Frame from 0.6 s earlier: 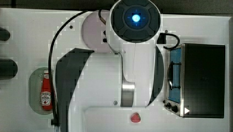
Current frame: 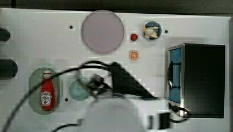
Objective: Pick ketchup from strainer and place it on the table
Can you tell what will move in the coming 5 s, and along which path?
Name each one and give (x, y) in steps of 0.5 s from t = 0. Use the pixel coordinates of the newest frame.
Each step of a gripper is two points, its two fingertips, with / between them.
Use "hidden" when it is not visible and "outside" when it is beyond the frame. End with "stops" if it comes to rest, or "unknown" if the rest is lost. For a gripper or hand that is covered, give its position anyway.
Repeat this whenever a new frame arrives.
red ketchup bottle: (47, 91) (47, 91) (47, 91) (47, 91) (47, 91) (47, 91) (47, 90) (46, 84) (44, 74) (102, 63) hidden
gripper: (125, 105)/(102, 84) (75, 87)/(52, 77) (45, 92)/(25, 89) (40, 88)/(21, 88) (52, 93)/(35, 91) (55, 96)/(40, 94) (52, 94)/(41, 93) (49, 95)/(37, 92) (50, 81)/(36, 78) (106, 67)/(94, 62) (147, 79)/(136, 72)

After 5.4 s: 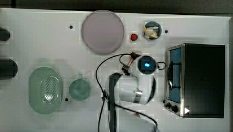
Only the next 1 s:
gripper: (138, 79)/(128, 73) (128, 85)/(116, 80) (133, 81)/(118, 74)

